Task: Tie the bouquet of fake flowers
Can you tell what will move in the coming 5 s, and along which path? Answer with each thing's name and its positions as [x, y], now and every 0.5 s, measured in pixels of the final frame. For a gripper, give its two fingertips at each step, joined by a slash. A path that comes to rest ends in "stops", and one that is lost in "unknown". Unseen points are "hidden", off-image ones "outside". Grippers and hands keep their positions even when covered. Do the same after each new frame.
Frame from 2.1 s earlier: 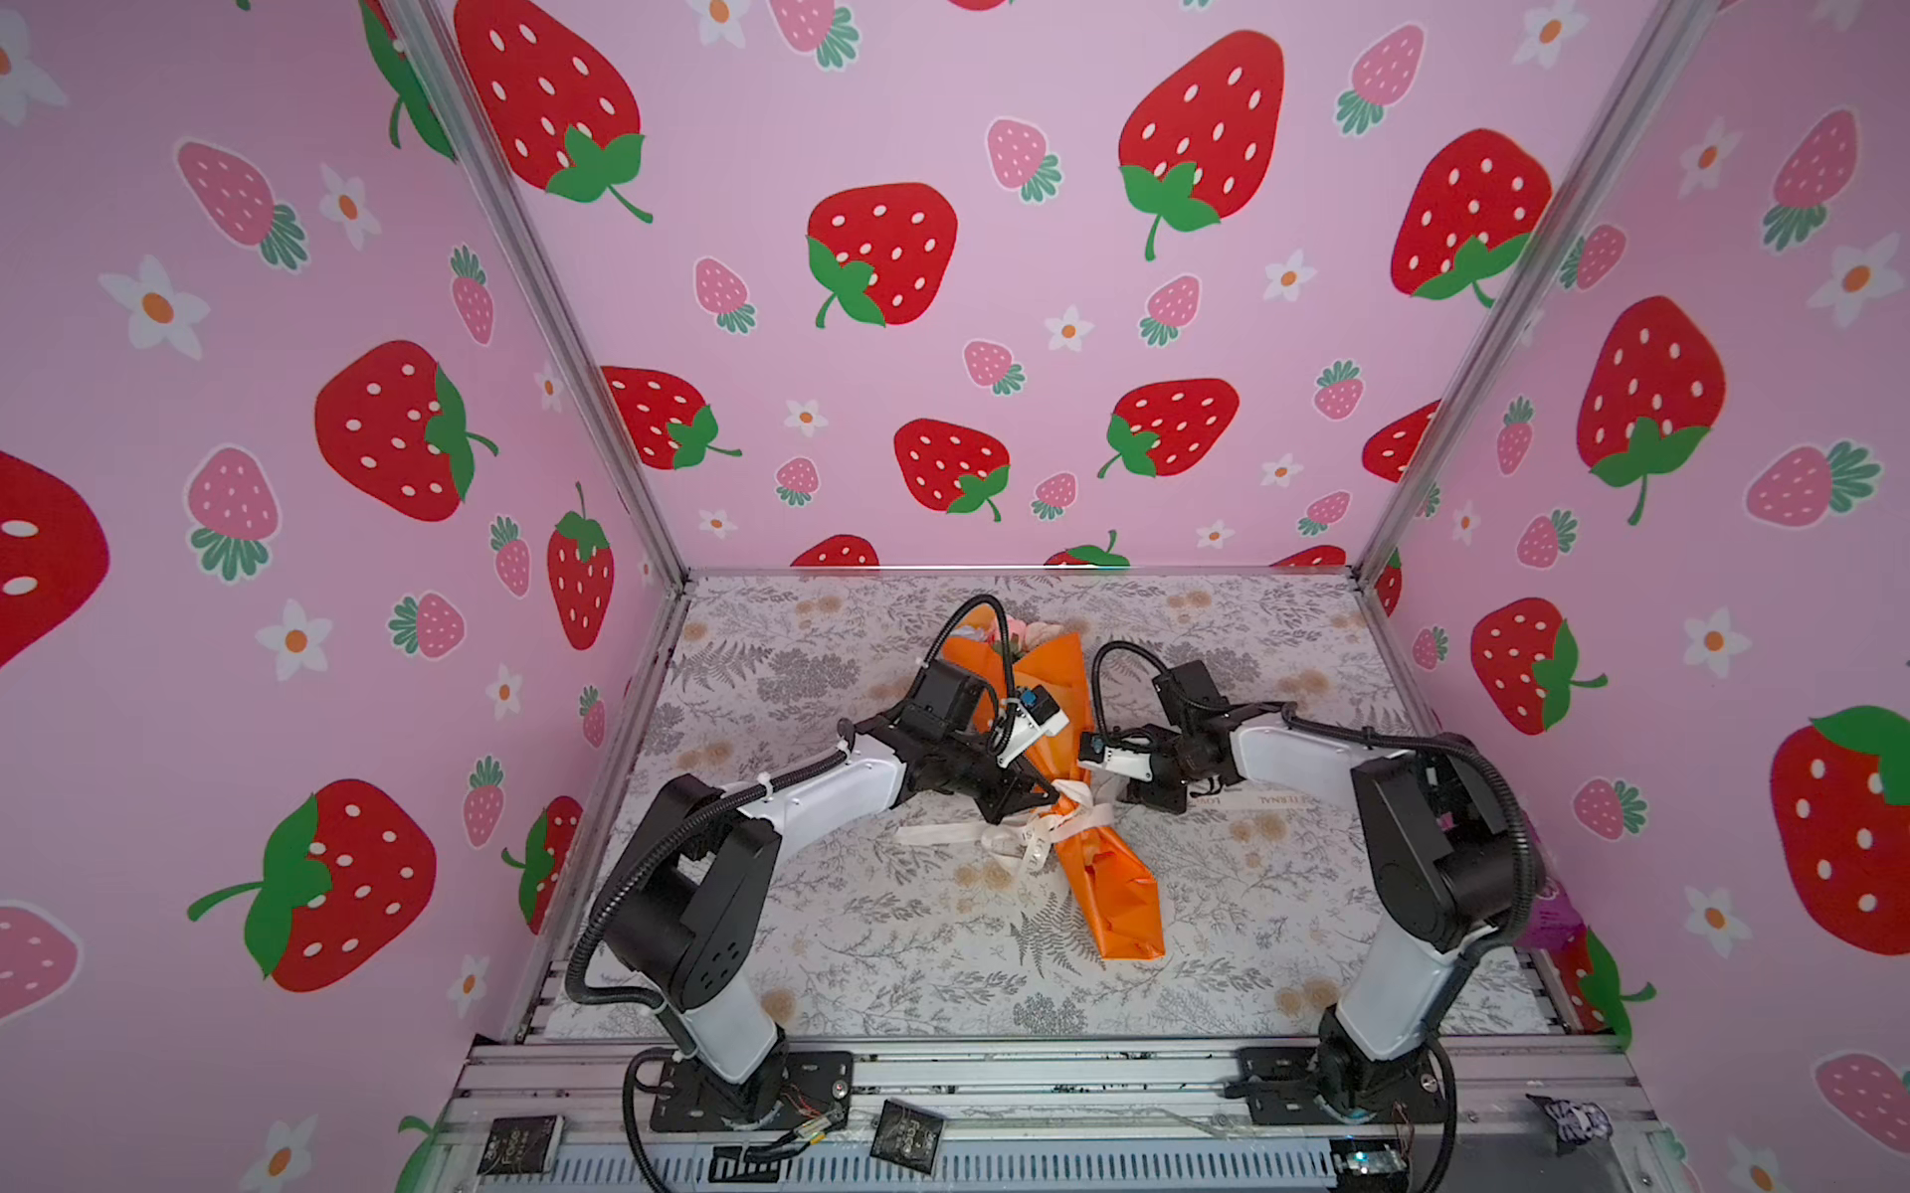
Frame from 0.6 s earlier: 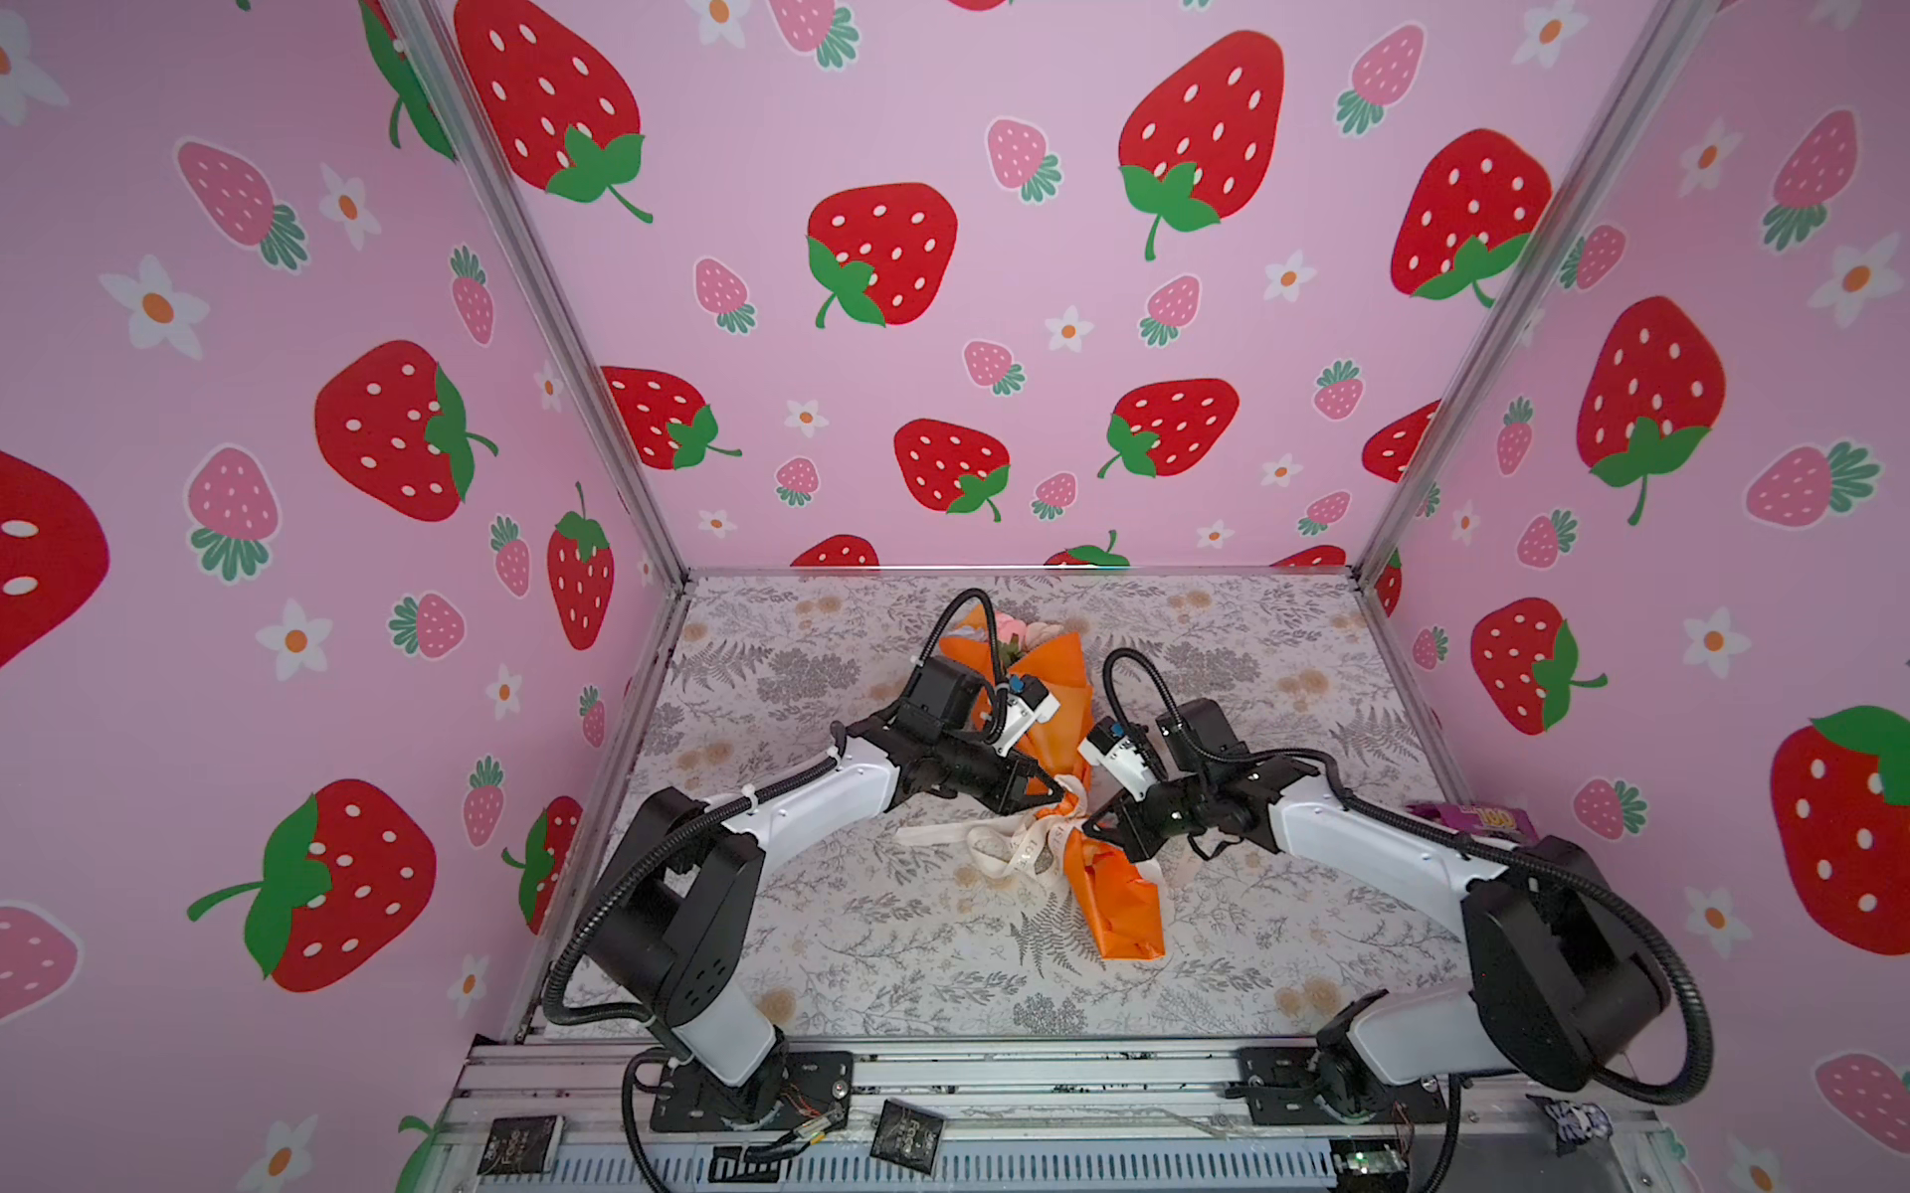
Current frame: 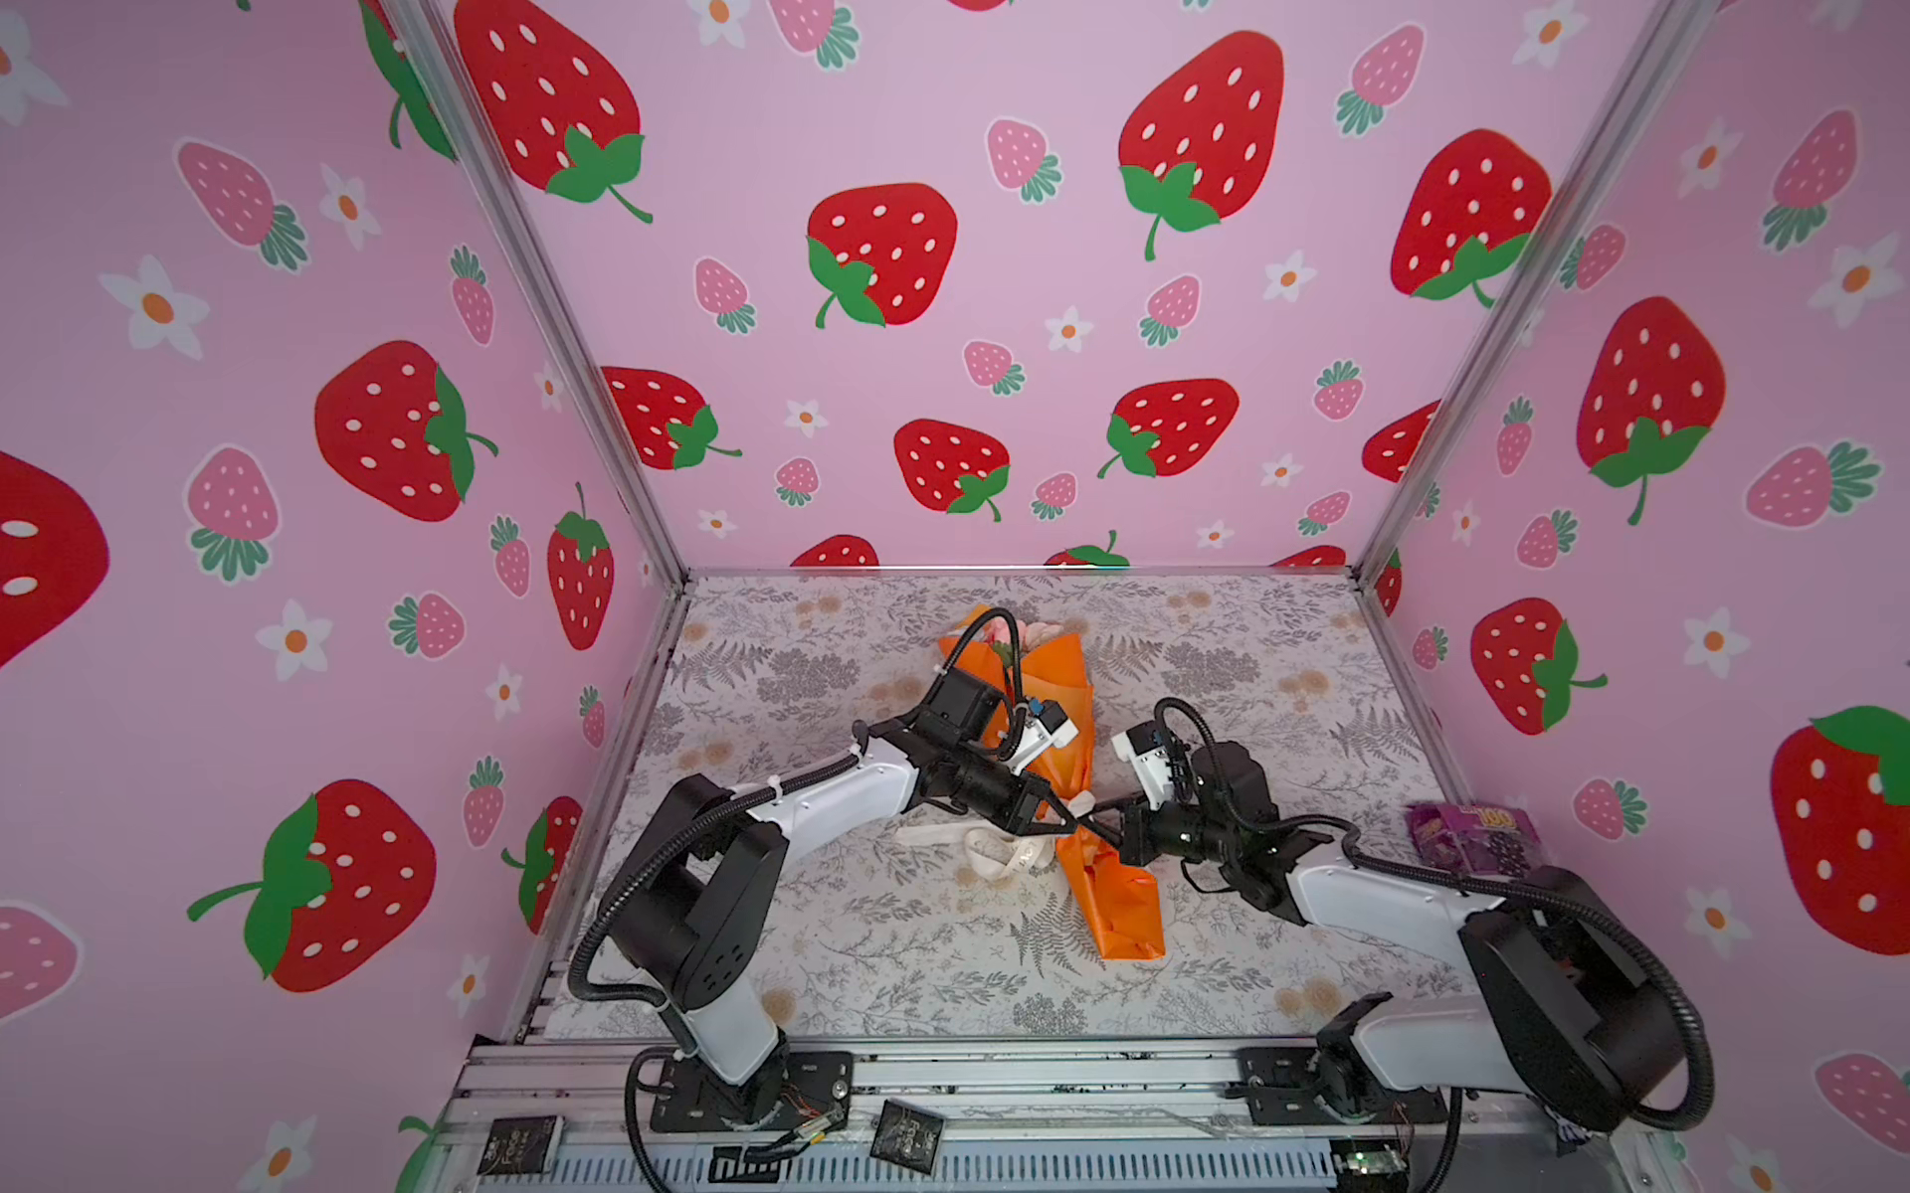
left gripper: [1077, 820]/[1068, 832] [1095, 826]/[1086, 838] [1086, 826]/[1077, 838] [1072, 805]/[1063, 817] [1067, 778]/[1058, 790] [1076, 792]/[1067, 804] [1069, 787]/[1060, 798] stops
right gripper: [1083, 817]/[1092, 832] [1086, 814]/[1095, 829] [1084, 801]/[1093, 814] [1083, 792]/[1092, 804] [1084, 793]/[1093, 805] [1086, 795]/[1095, 807] [1086, 788]/[1092, 803] [1059, 811]/[1064, 827] [1021, 850]/[1030, 868] [1006, 853]/[1012, 874] [999, 851]/[1007, 872]

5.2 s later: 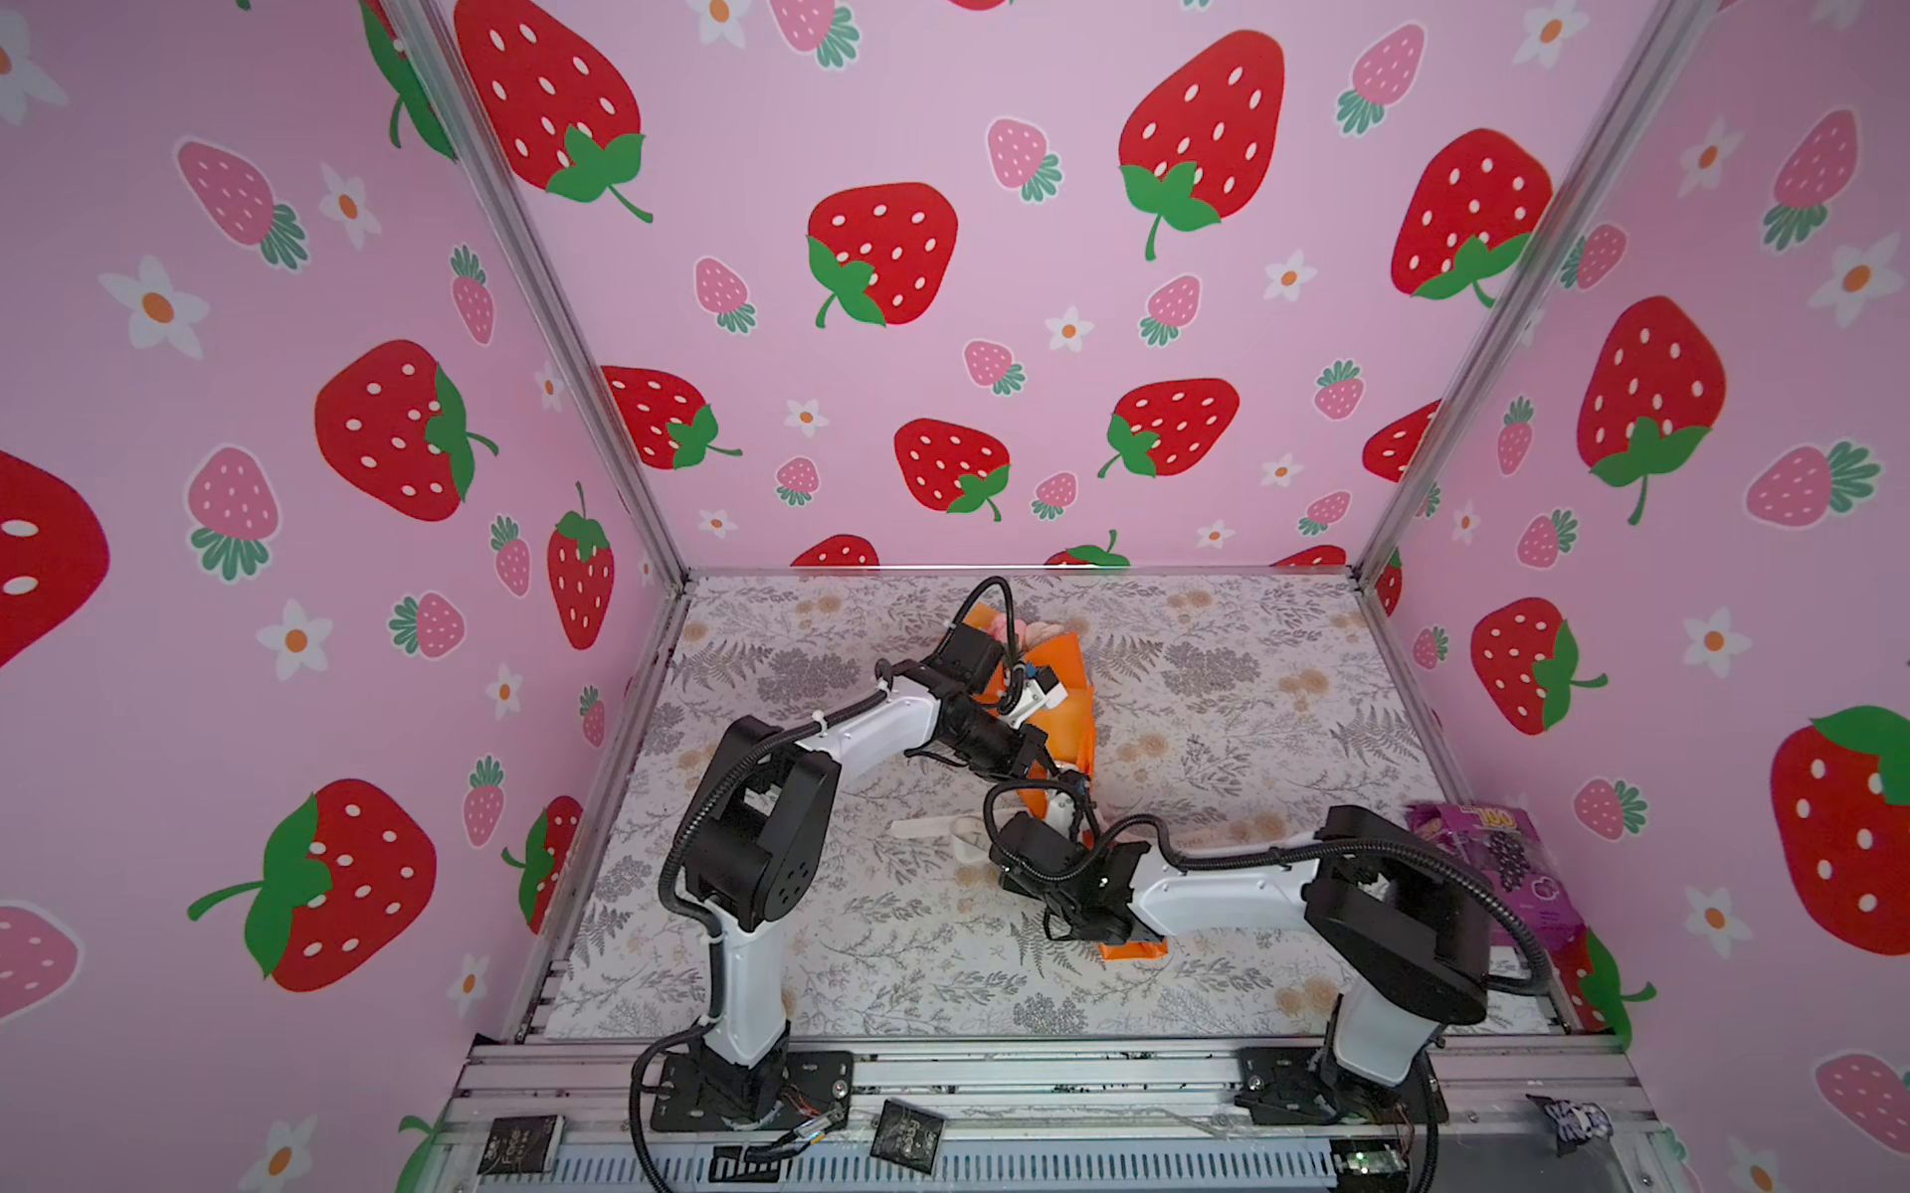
white ribbon: [1012, 835] [1016, 831] [1018, 829] [1016, 827] [1010, 831] [1033, 829] [1035, 827] [1039, 826] [1043, 826] [1061, 823] [1076, 823]
right gripper: [997, 850]/[1006, 871] [1007, 856]/[1014, 877] [1006, 855]/[1011, 876] [1019, 853]/[1025, 874] [1058, 855]/[1062, 876] [1118, 827]/[1119, 850] [1136, 810]/[1140, 831] [1136, 818]/[1142, 840] [1130, 836]/[1136, 860] [1150, 819]/[1154, 843] [1177, 804]/[1180, 828]

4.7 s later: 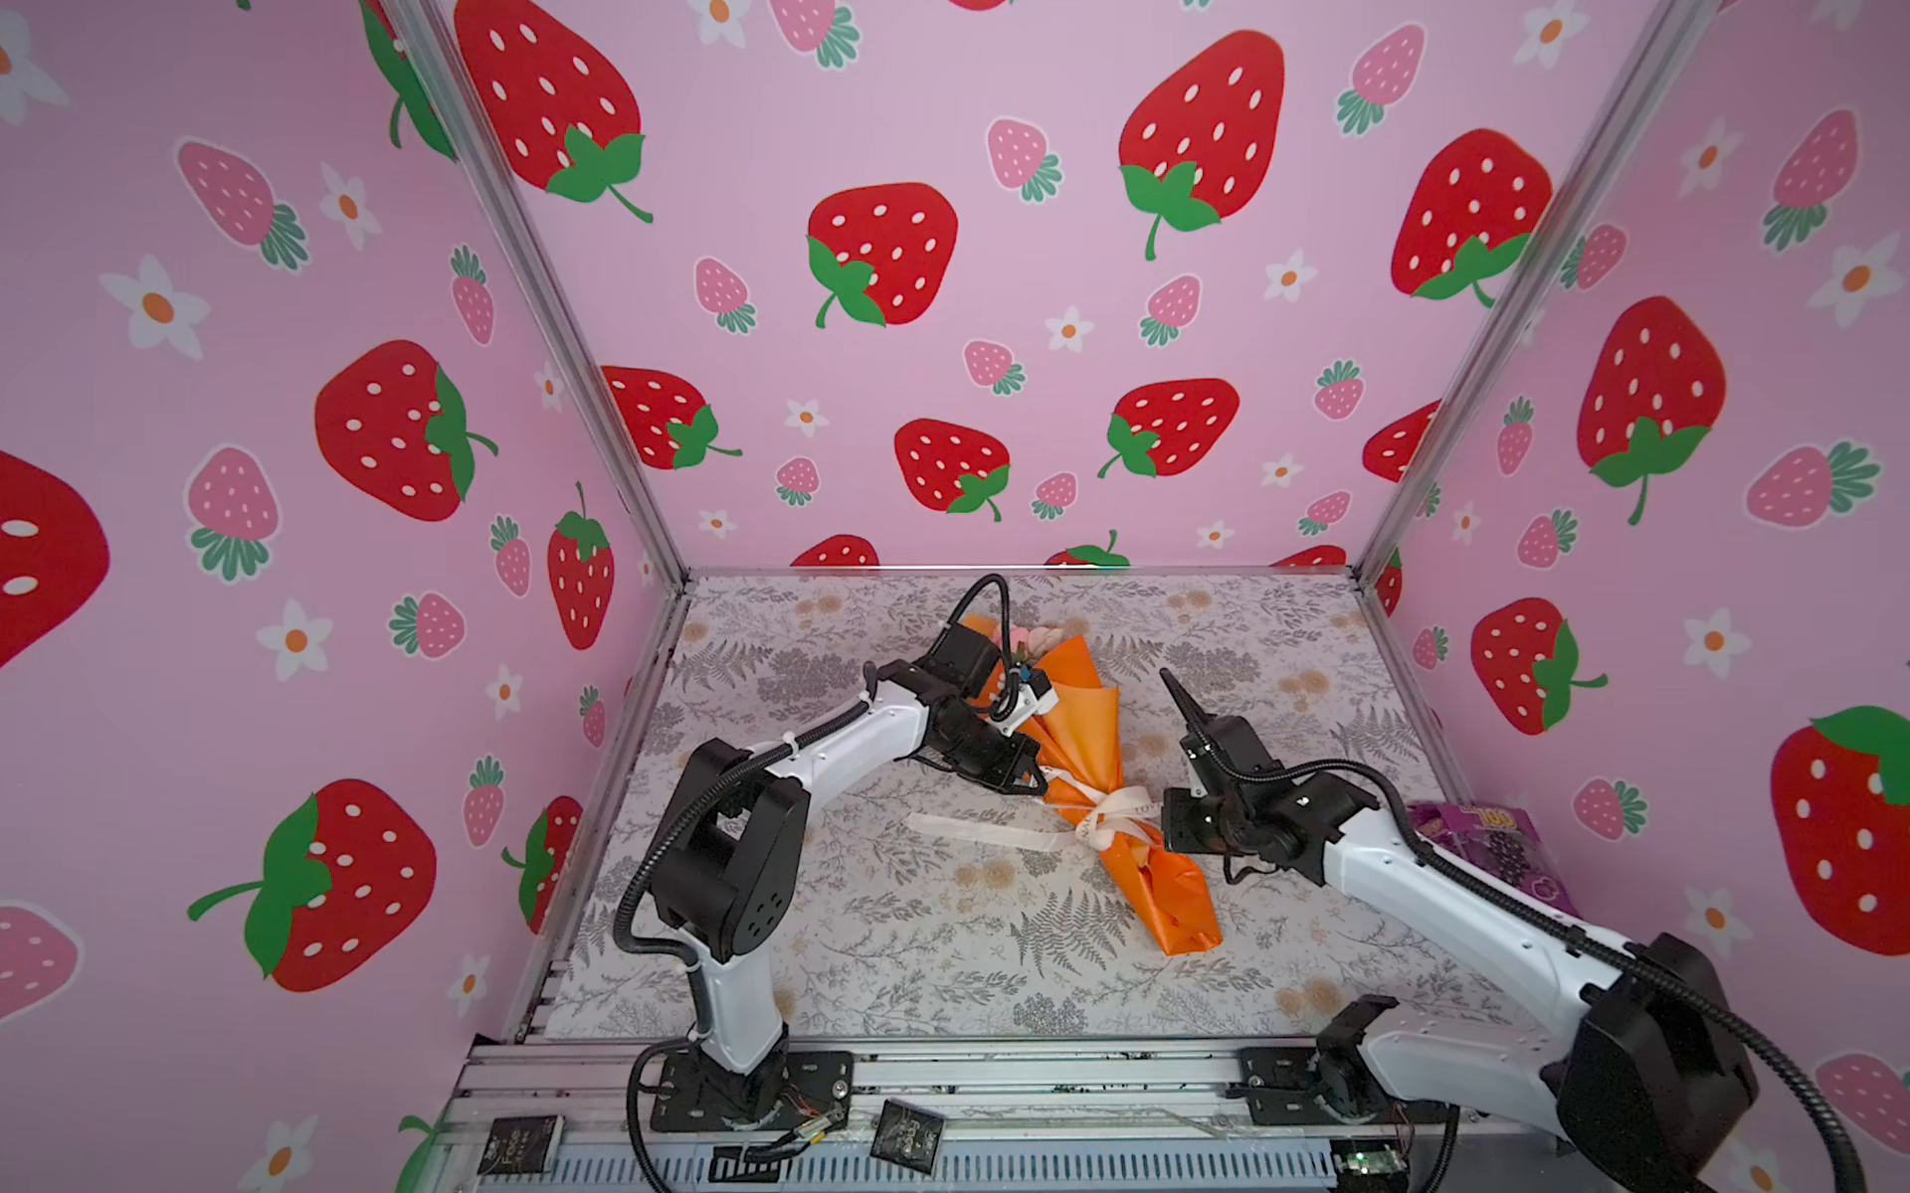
left gripper: [1047, 784]/[1038, 793] [1047, 787]/[1038, 796] [1044, 797]/[1033, 807] [1041, 806]/[1027, 817] [1064, 825]/[1047, 838] [1096, 831]/[1079, 848] [1103, 828]/[1085, 846] [1104, 827]/[1086, 845] [1085, 829]/[1067, 846] [1059, 841]/[1041, 857] [1032, 837]/[1015, 854]
right gripper: [1164, 805]/[1167, 829] [1188, 802]/[1191, 826] [1187, 803]/[1190, 827] [1185, 805]/[1188, 828] [1185, 805]/[1188, 829] [1183, 803]/[1186, 827] [1184, 802]/[1187, 826] [1189, 800]/[1192, 824] [1200, 795]/[1203, 821] [1193, 774]/[1196, 799] [1195, 767]/[1199, 790]

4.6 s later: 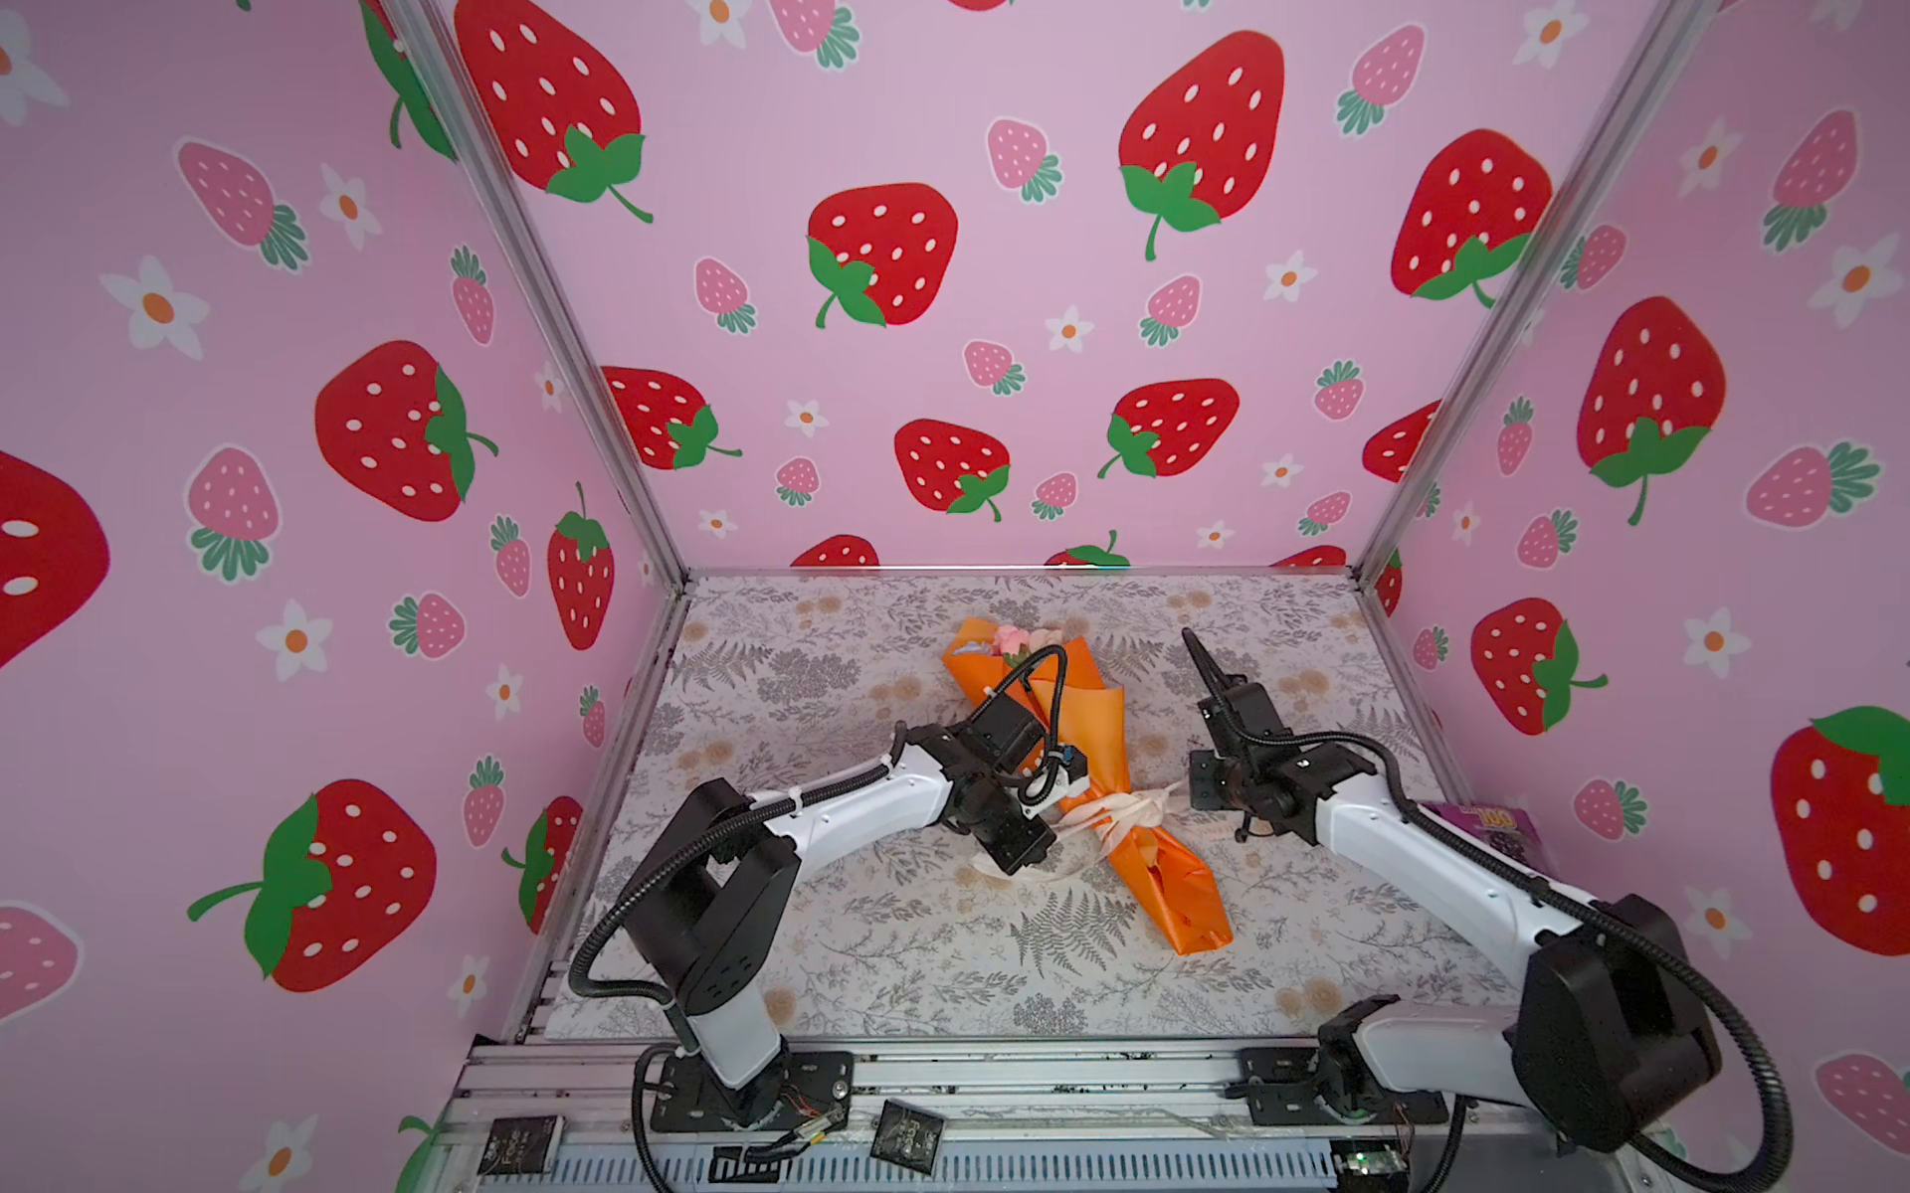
orange-wrapped flower bouquet: [1095, 767] [1095, 763] [1095, 759] [1095, 755] [1089, 749] [1089, 749] [1089, 749] [1087, 749] [1063, 761] [1041, 772] [1033, 775]
white ribbon: [1095, 820] [1090, 817] [1085, 814] [1080, 811] [1077, 808] [1077, 808] [1077, 808] [1071, 808] [1045, 823] [1026, 835] [1021, 838]
left gripper: [1054, 844]/[1036, 859] [1027, 835]/[1010, 853] [1000, 826]/[984, 847] [973, 817]/[958, 841] [967, 811]/[952, 835] [964, 808]/[949, 832] [961, 805]/[946, 829] [992, 798]/[978, 821] [1018, 784]/[1005, 802] [1017, 770]/[1004, 787] [1013, 758]/[998, 772]
right gripper: [1191, 769]/[1194, 793] [1197, 767]/[1200, 789] [1203, 764]/[1206, 785] [1209, 761]/[1212, 781] [1215, 764]/[1218, 784] [1221, 765]/[1224, 786] [1227, 767]/[1230, 787] [1192, 783]/[1198, 802] [1118, 836]/[1124, 854] [1077, 820]/[1083, 836] [1056, 768]/[1067, 783]

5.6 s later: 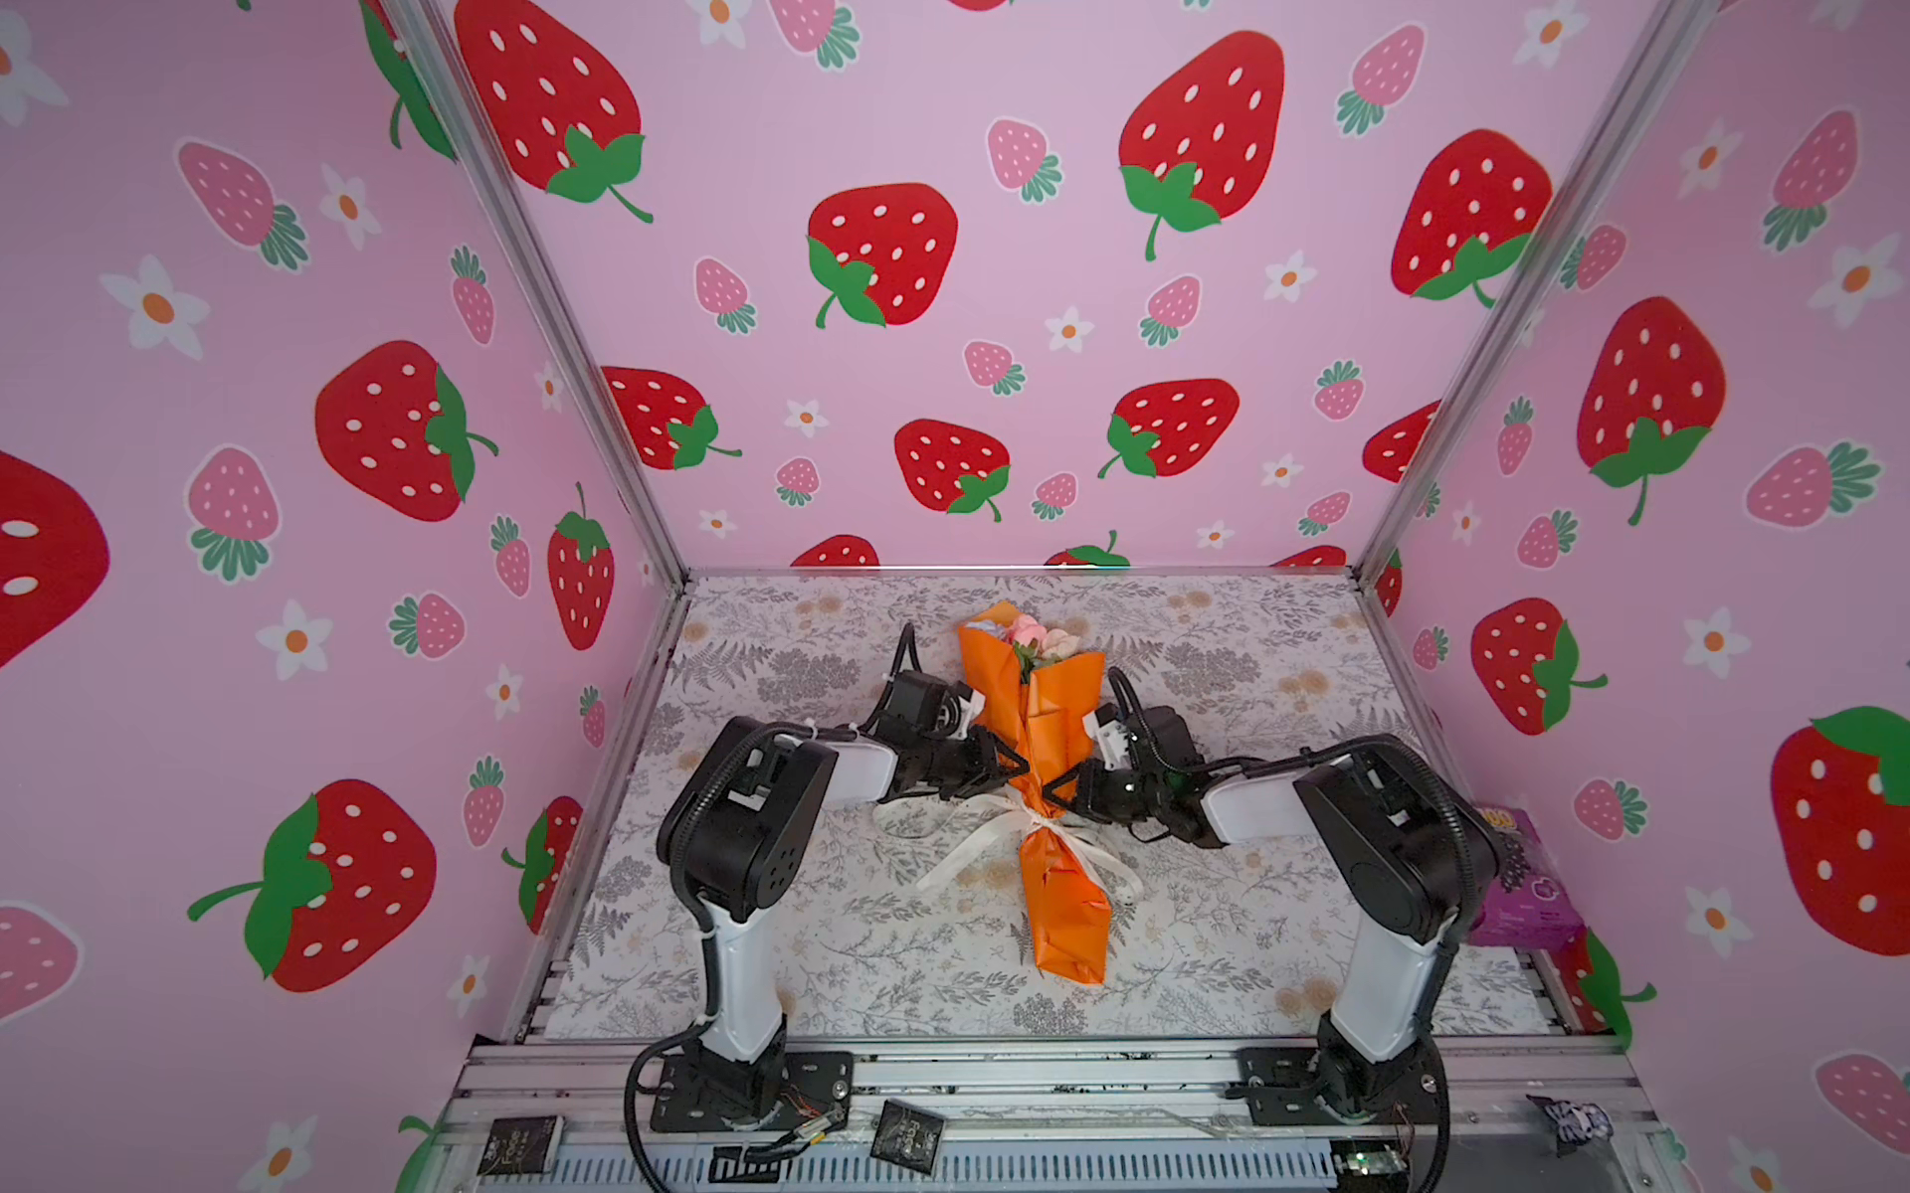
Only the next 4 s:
orange-wrapped flower bouquet: [1042, 778] [1083, 755] stops
white ribbon: [1024, 832] [1045, 799] stops
left gripper: [1030, 764]/[1012, 781] [1063, 737]/[1047, 752] [1047, 716]/[1033, 733] [999, 720]/[988, 743] [935, 728]/[929, 759] [870, 736]/[871, 775] [843, 740]/[846, 782] stops
right gripper: [1045, 787]/[1056, 802] [1077, 761]/[1086, 778] [1098, 738]/[1110, 762] [1175, 710]/[1186, 747] [1202, 726]/[1207, 767] [1228, 742]/[1227, 788] [1244, 743]/[1239, 790] [1252, 733]/[1243, 780] [1259, 725]/[1247, 772]

